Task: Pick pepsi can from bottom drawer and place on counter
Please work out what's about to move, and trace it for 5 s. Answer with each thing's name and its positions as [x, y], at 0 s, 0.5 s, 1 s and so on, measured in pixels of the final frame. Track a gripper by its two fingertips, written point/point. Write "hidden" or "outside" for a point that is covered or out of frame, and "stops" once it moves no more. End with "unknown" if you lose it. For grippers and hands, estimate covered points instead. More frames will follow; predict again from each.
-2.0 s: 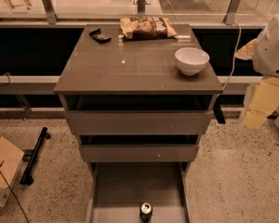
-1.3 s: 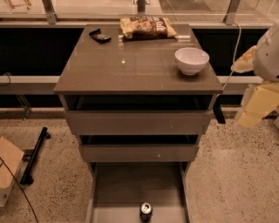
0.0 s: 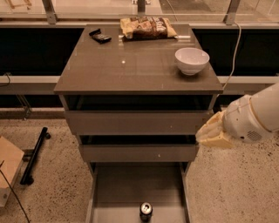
robot gripper with yellow fingers: [197, 136]/[199, 141] [196, 133]/[197, 176] [197, 131]/[199, 189] [190, 137]/[189, 194] [177, 150]/[177, 203] [171, 158]/[169, 208] [168, 164]/[165, 212] [165, 168]/[161, 214] [162, 171]/[157, 216] [158, 175]/[153, 218] [156, 179]/[149, 219]

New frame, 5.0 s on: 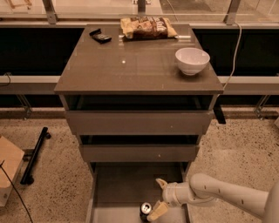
dark blue Pepsi can: [146, 212] [146, 212] [146, 212] [146, 212] [146, 212] [144, 212] [143, 209] [146, 199] [151, 192] [164, 164] [172, 140]
robot gripper with yellow fingers: [156, 179]/[149, 219] [156, 184]/[148, 221] [155, 188]/[147, 221] [151, 193]/[144, 221] [145, 200]/[141, 221] [142, 202]/[138, 220] [139, 200]/[137, 213] [142, 189]/[140, 203] [147, 179]/[146, 196] [157, 151]/[157, 171] [162, 126]/[164, 148]

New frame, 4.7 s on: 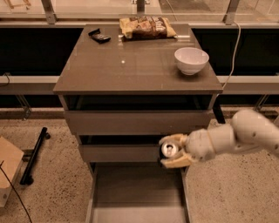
dark blue Pepsi can: [169, 155] [173, 132] [177, 109] [173, 97] [164, 84] [156, 75] [154, 68] [151, 60] [149, 57] [146, 57] [143, 60]
robot gripper with yellow fingers: [160, 142]/[161, 162] [163, 119]/[165, 141] [166, 95]/[169, 120] [160, 83]/[165, 108] [151, 71]/[156, 96] [144, 60]/[148, 84] [145, 52]/[145, 75] [145, 44]/[142, 65] [144, 42]/[139, 60] [142, 42]/[136, 58] [141, 44]/[133, 59]

